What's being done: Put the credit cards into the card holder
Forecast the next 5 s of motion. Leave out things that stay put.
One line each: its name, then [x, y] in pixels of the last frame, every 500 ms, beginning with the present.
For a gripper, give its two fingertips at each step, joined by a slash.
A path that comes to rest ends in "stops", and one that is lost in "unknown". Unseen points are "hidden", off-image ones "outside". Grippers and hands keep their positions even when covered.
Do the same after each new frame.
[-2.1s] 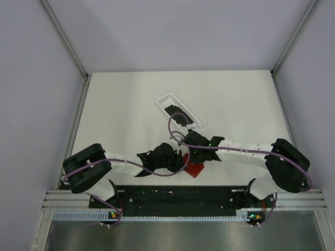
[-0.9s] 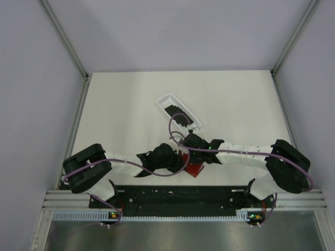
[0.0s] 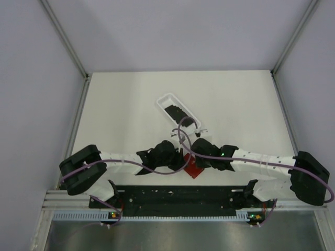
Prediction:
robot's left gripper: [187, 165]/[187, 165] [184, 161]/[184, 161] [181, 150]/[181, 150] [185, 154]/[185, 154] [187, 158]/[187, 158] stops

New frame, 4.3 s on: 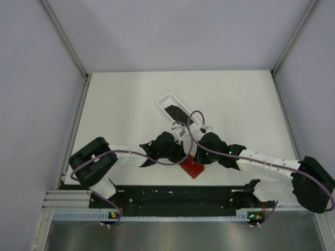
red card holder: [192, 166] [192, 166] [192, 166] [192, 166] [192, 166] [192, 166] [191, 167] [191, 168] [189, 170] [187, 173] [190, 176]
robot's left gripper: [188, 159]/[188, 159] [188, 159]/[188, 159] [188, 159]/[188, 159] [188, 159]/[188, 159] [188, 159]/[188, 159] [188, 159]/[188, 159] [188, 160]/[188, 160] [189, 160]/[189, 160] [189, 161]/[189, 161] [185, 157]/[185, 157] [178, 163]/[178, 163]
robot's right gripper: [194, 159]/[196, 159] [194, 160]/[195, 160] [192, 161]/[193, 161] [192, 161]/[193, 161] [192, 161]/[193, 161] [192, 160]/[192, 160] [191, 161]/[192, 161] [192, 162]/[192, 162] [190, 168]/[190, 168] [190, 168]/[191, 168] [191, 174]/[191, 174]

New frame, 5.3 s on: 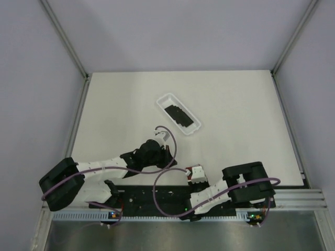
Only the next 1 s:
robot's left gripper: [176, 162]/[176, 162] [169, 155]/[169, 155] [153, 156]/[165, 157]
robot's right gripper: [201, 175]/[202, 175] [202, 163]/[207, 163] [204, 169]/[215, 168]

